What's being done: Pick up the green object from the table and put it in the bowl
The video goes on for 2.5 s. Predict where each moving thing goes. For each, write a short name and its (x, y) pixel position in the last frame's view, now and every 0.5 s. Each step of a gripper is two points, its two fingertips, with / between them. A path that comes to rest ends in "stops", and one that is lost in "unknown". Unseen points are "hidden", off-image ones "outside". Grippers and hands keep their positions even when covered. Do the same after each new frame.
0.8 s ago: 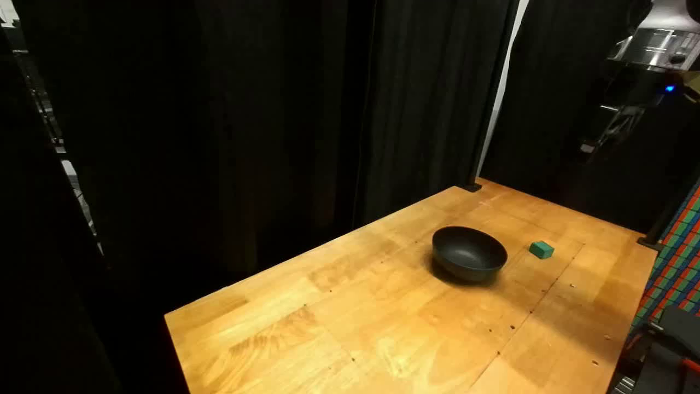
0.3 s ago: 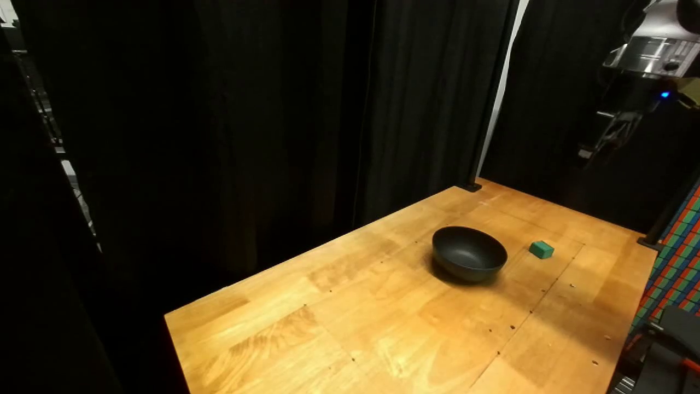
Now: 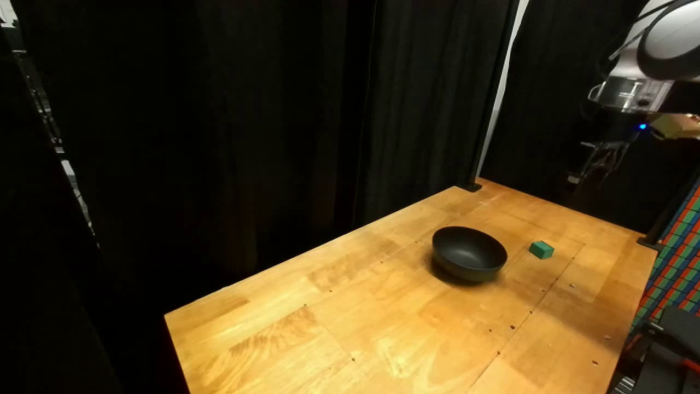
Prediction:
green block: (541, 250) (541, 250) (541, 250) (544, 250) (546, 234) (521, 223)
gripper: (592, 190)/(571, 196) (568, 226)/(546, 231) (555, 237)/(533, 243) (551, 250)/(538, 253) (553, 240)/(543, 241) (526, 224)/(516, 221)

